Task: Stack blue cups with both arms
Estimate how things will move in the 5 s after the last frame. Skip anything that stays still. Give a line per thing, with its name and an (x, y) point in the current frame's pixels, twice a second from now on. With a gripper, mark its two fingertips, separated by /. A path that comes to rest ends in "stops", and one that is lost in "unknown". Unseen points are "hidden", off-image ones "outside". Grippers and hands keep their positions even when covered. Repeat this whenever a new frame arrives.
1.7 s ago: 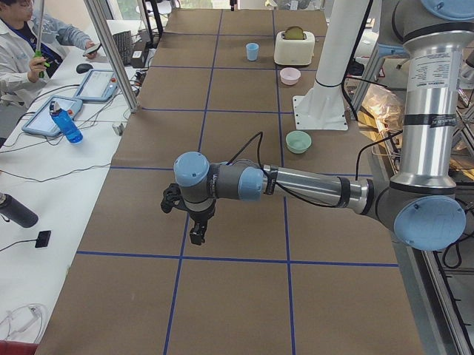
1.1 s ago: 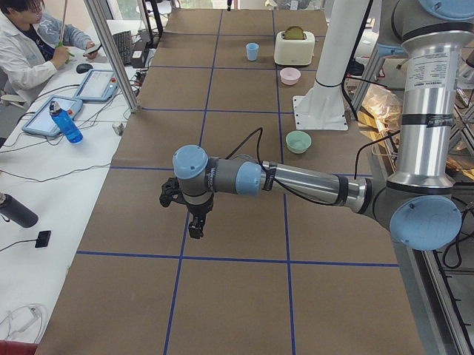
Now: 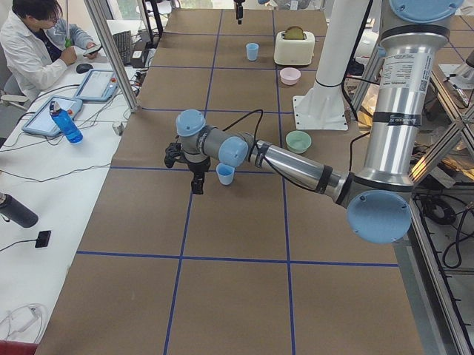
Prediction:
light blue cup: (225, 175) (225, 175) (225, 175) (225, 175) (225, 175) (225, 173) (226, 169) (224, 155) (221, 136) (223, 126) (225, 116)
robot's left gripper: (201, 191)/(207, 171) (211, 182)/(215, 163) (216, 180)/(220, 161) (219, 185)/(223, 168) (221, 184)/(224, 172) (224, 182)/(226, 174) (226, 177)/(226, 177) (224, 159)/(224, 159) (220, 140)/(220, 139) (224, 131)/(224, 130) (228, 118)/(228, 118)
robot's right gripper: (241, 25)/(239, 20) (249, 29)/(246, 24) (250, 34)/(248, 29) (250, 36)/(248, 31) (249, 38)/(247, 33) (250, 40)/(247, 35) (250, 41)/(247, 36) (249, 43)/(247, 39) (250, 45)/(248, 40) (251, 47)/(249, 42) (250, 46)/(249, 45)

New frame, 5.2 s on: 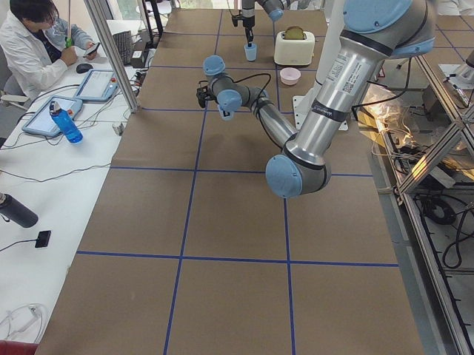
light blue cup: (250, 52) (249, 50) (248, 49) (242, 49) (235, 50) (227, 50) (227, 52) (227, 53) (228, 57) (228, 63) (228, 68)
robot's left gripper: (228, 115)/(228, 114) (230, 114)/(229, 114) (231, 111)/(231, 111) (236, 106)/(236, 106) (234, 105)/(234, 104) (230, 108)/(230, 108) (230, 108)/(230, 108) (232, 107)/(232, 107) (232, 109)/(231, 103) (226, 108)/(226, 99) (215, 116)/(216, 107)
robot's right gripper: (250, 46)/(249, 46) (250, 47)/(250, 46) (249, 45)/(249, 44) (241, 42)/(241, 42) (230, 42)/(230, 42) (227, 45)/(227, 45) (227, 48)/(227, 47) (227, 48)/(227, 48) (227, 51)/(227, 51) (227, 55)/(227, 55) (228, 63)/(228, 63)

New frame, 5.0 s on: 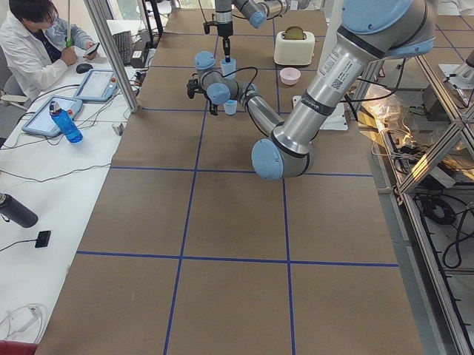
light blue cup: (228, 67) (227, 74) (227, 82) (229, 87) (230, 90) (231, 93) (230, 96) (230, 99) stops
robot's left gripper: (216, 115)/(217, 106) (207, 129)/(209, 119) (205, 134)/(207, 124) (204, 135)/(207, 125) (204, 136)/(207, 126) (204, 136)/(206, 126) (204, 136)/(206, 126) (201, 136)/(203, 126) (189, 144)/(193, 129) (180, 169)/(187, 150) (176, 209)/(187, 187)
robot's right gripper: (228, 63)/(228, 62) (227, 71)/(227, 71) (225, 76)/(225, 76) (228, 81)/(228, 81) (230, 84)/(230, 84) (230, 85)/(230, 85) (231, 86)/(230, 84) (225, 78)/(224, 71) (209, 49)/(211, 43) (205, 26)/(207, 19) (221, 10)/(223, 2)

